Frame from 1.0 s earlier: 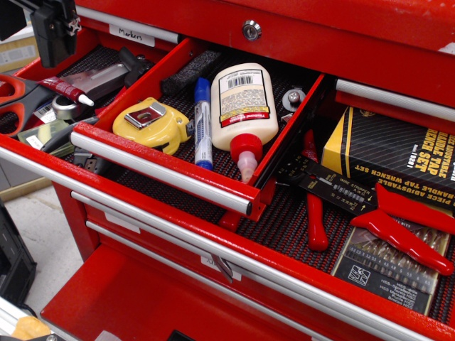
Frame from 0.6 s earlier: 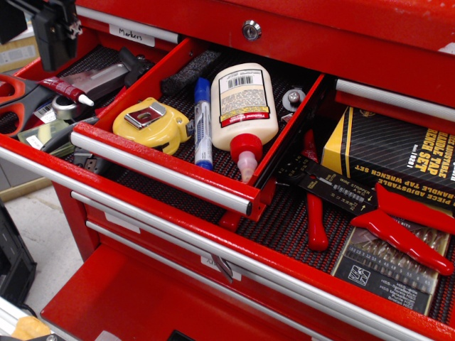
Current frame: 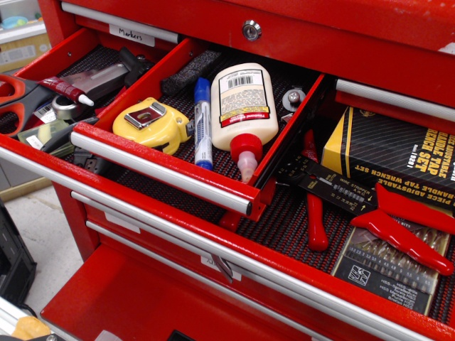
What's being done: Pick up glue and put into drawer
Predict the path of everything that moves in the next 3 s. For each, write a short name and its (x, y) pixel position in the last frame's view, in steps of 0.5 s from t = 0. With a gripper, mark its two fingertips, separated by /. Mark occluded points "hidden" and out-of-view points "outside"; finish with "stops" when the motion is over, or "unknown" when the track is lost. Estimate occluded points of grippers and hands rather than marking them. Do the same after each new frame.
small dark red glue tube with white tip: (67, 90) (67, 90) (67, 90) (67, 89) (68, 89) (88, 88) (136, 42)
black robot gripper: outside (15, 55)/(39, 25) (25, 72)/(63, 45) (54, 98)/(85, 70) (63, 114)/(85, 89) (84, 98)/(91, 85) (128, 49)/(135, 39)

